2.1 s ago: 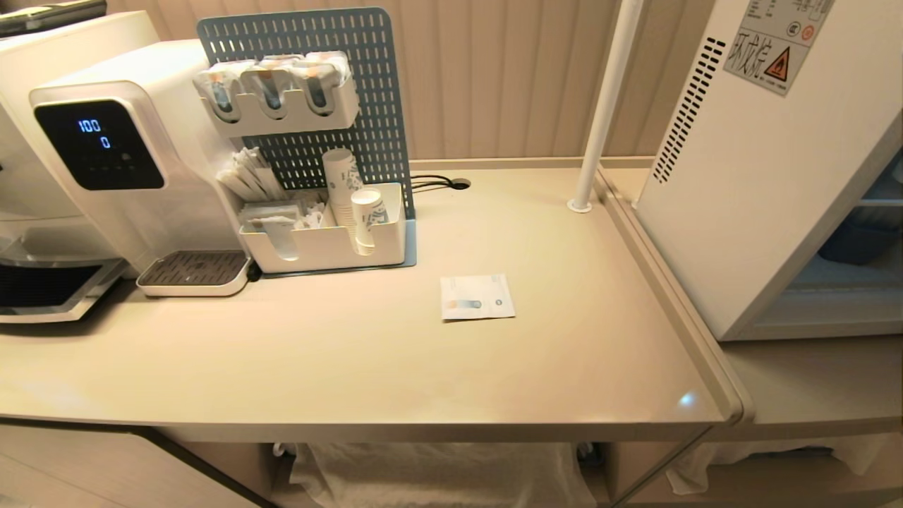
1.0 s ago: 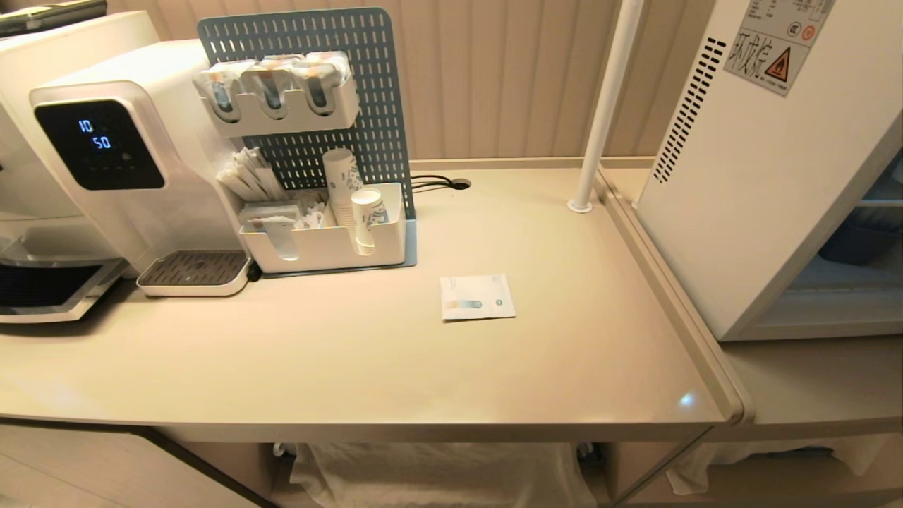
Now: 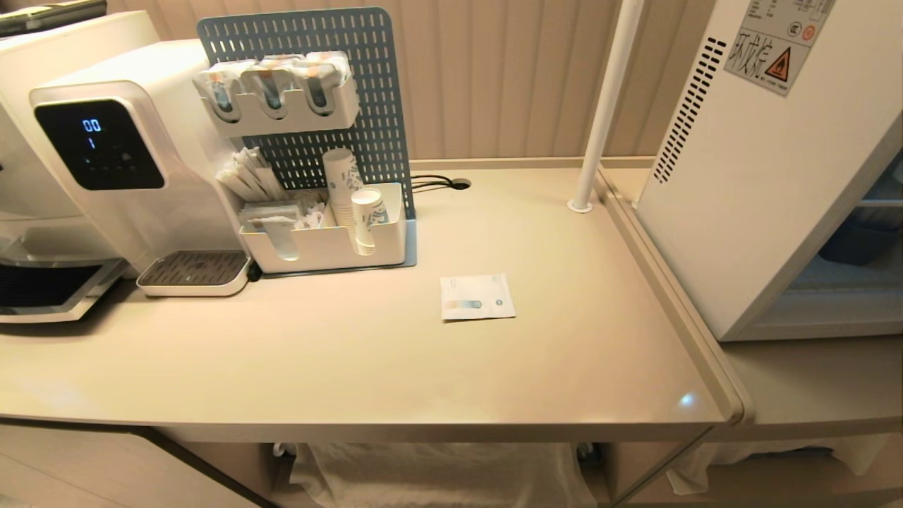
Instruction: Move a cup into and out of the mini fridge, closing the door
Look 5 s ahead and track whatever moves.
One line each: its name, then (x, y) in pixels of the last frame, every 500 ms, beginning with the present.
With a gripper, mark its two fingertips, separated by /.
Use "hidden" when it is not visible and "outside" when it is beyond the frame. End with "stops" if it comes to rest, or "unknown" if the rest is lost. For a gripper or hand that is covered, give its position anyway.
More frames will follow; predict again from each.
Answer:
mini fridge glass door: hidden hidden (896, 353) (889, 363) (889, 365) (889, 365) (889, 365) (889, 365) (889, 365) (889, 365) (892, 372)

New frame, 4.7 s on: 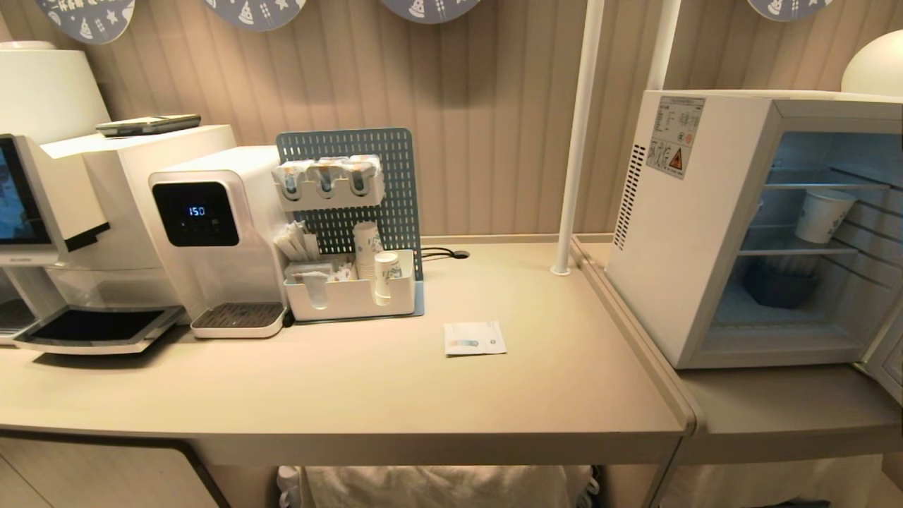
small yogurt cup with printed lid: hidden hidden hidden hidden hidden hidden hidden (796, 205) (785, 226) (767, 238) (748, 236)
mini fridge glass door: (889, 365) (895, 378) (897, 388) (887, 386) (877, 382) stops
right gripper: outside outside outside outside outside outside outside (795, 254)/(835, 247) (742, 232)/(792, 226) (729, 246)/(776, 241) (715, 245)/(760, 241)

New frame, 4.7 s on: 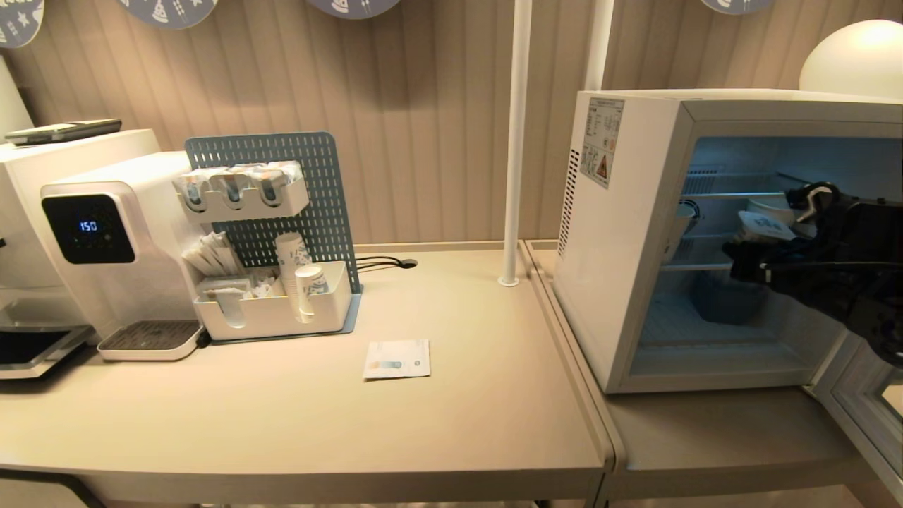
small yogurt cup with printed lid: (761, 238) (742, 235) (724, 232) (718, 234) (714, 236) stops
right gripper: (724, 248)/(770, 243) (710, 244)/(755, 240) (696, 240)/(739, 236) (692, 241)/(734, 237) (687, 242)/(729, 238) (681, 242)/(724, 237) (679, 242)/(725, 238) (682, 248)/(733, 244) (687, 256)/(744, 250) (692, 263)/(755, 258) (709, 275)/(770, 272)

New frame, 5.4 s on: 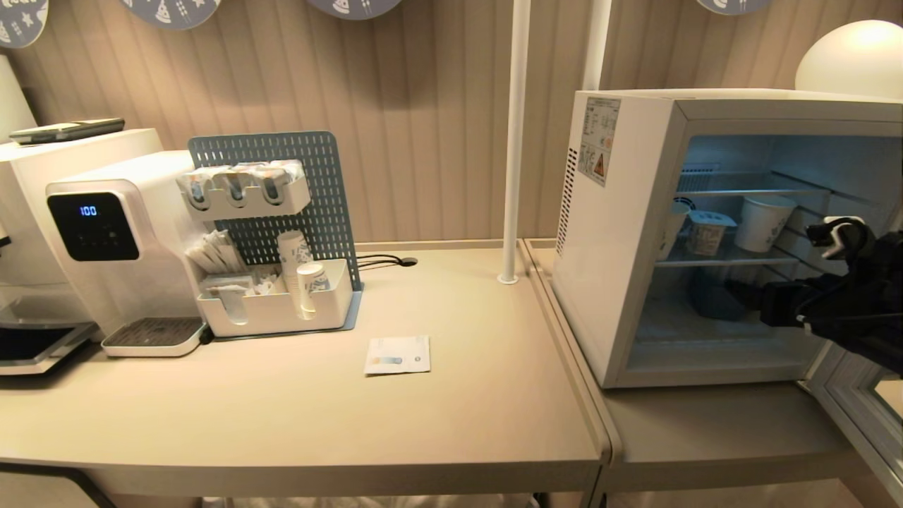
small yogurt cup with printed lid: (708, 234) (707, 234) (705, 234) (705, 234) (705, 234) (704, 233) (674, 215) (650, 205) (632, 204) (604, 203) (558, 204)
mini fridge glass door: (872, 373) (872, 372) (871, 371) (871, 371) (871, 371) (870, 368) (860, 318) (847, 291) (830, 290) (804, 288) (756, 286)
right gripper: (725, 285)/(787, 284) (825, 306)/(889, 310) outside outside outside outside outside outside outside outside outside

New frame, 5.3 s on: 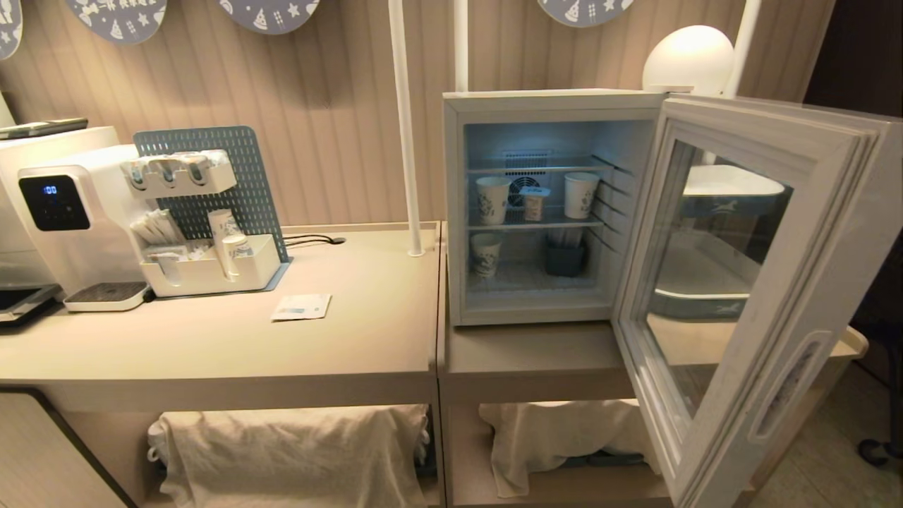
small yogurt cup with printed lid: (533, 205) (488, 205) (483, 204) stops
mini fridge glass door: (728, 286) (662, 288) (653, 287) (647, 287) (631, 284) (584, 273) (538, 262) (508, 245) (489, 223) stops
right gripper: outside outside outside outside outside outside (546, 155)/(555, 148) (526, 178)/(533, 169) (493, 215)/(497, 203) (489, 227)/(493, 216) (495, 232)/(499, 221)

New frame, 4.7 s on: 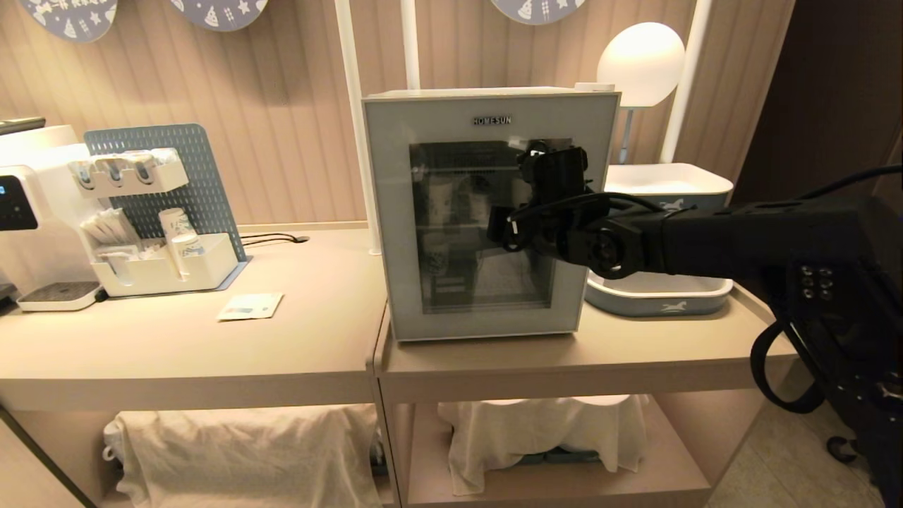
right gripper: (490, 230)/(494, 219) (499, 230)/(503, 219) (536, 193)/(542, 182) outside outside outside outside outside outside outside outside

